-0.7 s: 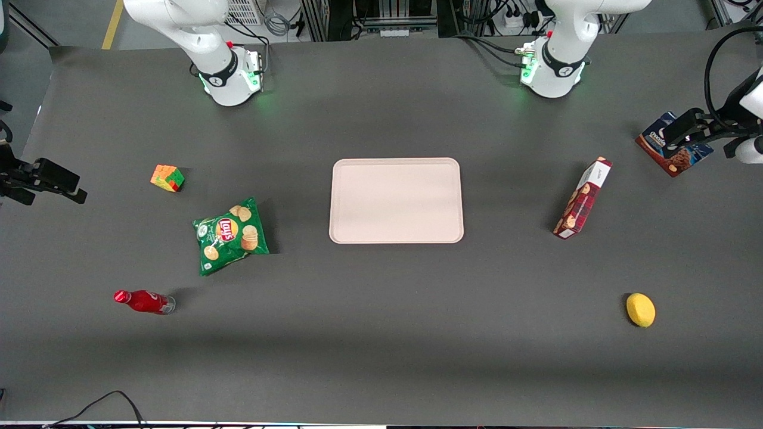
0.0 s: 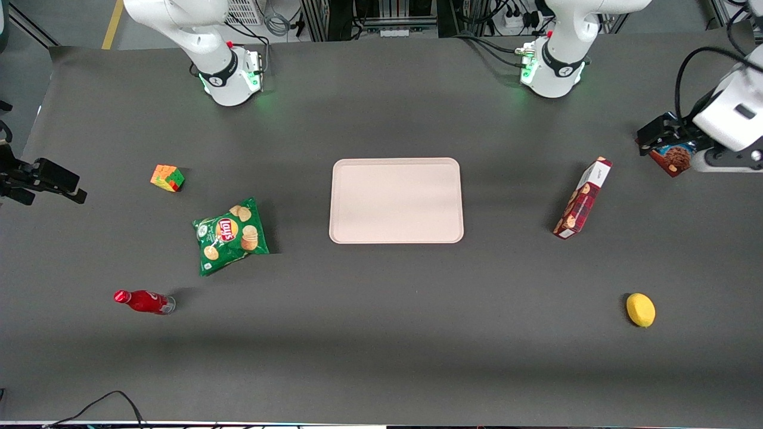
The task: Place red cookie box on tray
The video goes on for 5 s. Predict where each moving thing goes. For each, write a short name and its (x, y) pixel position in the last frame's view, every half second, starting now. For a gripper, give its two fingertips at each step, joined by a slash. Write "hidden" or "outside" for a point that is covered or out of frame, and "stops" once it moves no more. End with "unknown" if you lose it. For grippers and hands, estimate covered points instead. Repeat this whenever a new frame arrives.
red cookie box: (582, 198) (582, 198) (582, 198) (582, 198) (582, 198) (583, 198) (591, 201) (553, 193) (516, 185) (489, 187) (466, 191)
gripper: (644, 150)/(696, 150) (606, 161)/(648, 165) (582, 163)/(617, 173) (573, 177)/(605, 189) (569, 187)/(599, 199) (575, 193)/(590, 198) (589, 197)/(598, 200) (593, 198)/(603, 200) (520, 184)/(531, 184) (457, 192)/(466, 191) (442, 192)/(451, 192)

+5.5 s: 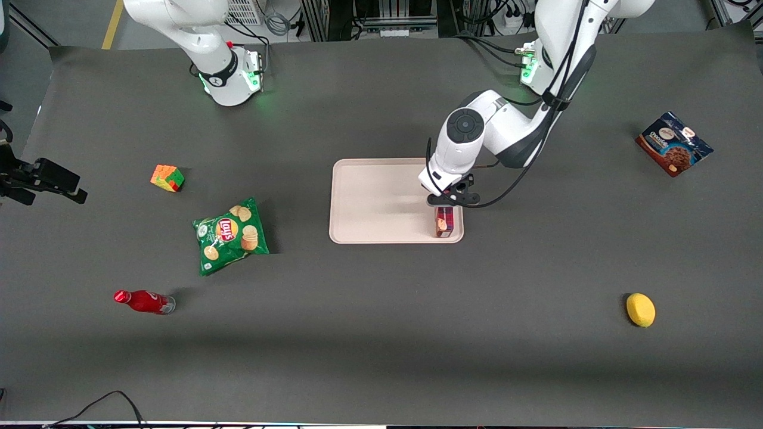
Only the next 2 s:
gripper: (440, 191)/(448, 191) (439, 192)/(449, 192) (430, 192)/(459, 192) (435, 198)/(468, 196) (495, 204)/(536, 201)

